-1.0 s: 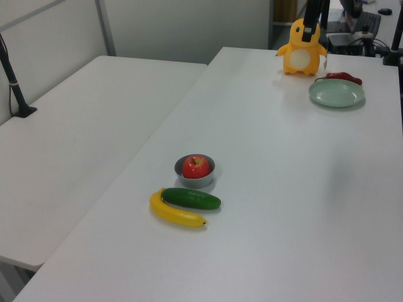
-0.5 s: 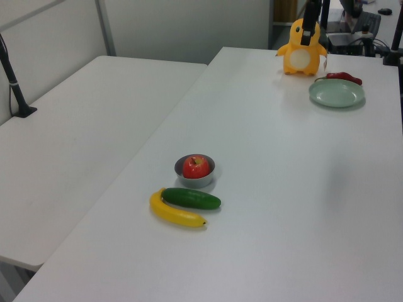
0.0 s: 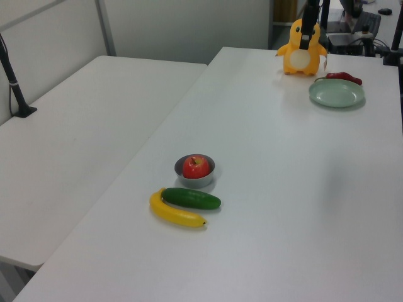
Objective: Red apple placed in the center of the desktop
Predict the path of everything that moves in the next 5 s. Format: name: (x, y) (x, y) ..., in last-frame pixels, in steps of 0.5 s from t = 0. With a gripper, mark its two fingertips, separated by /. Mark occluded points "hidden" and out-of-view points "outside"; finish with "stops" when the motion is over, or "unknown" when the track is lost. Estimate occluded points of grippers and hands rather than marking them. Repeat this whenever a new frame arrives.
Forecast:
red apple: (196, 169) (196, 169) (196, 169) (196, 169) (196, 169) (196, 168) (195, 167) (195, 167) (197, 129) (252, 84) (295, 83)
gripper: (306, 40)/(303, 49) (277, 51)/(274, 62) (228, 85)/(223, 97) (205, 116)/(198, 130) (197, 145)/(192, 162) (197, 153)/(192, 171) (197, 157)/(193, 172) (196, 157)/(193, 171) (200, 117)/(196, 130) (252, 72)/(249, 83) (295, 70)/(294, 82)

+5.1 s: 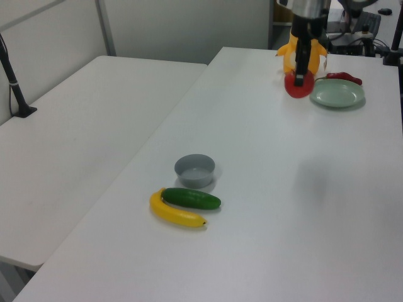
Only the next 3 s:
red apple: (299, 84) (308, 113) (305, 130) (293, 134) (287, 137) stops
gripper: (297, 73)/(297, 84) (308, 104)/(308, 116) (305, 121)/(303, 133) (294, 124)/(292, 137) (288, 128)/(286, 140) (291, 126)/(286, 138) (290, 115)/(283, 129)

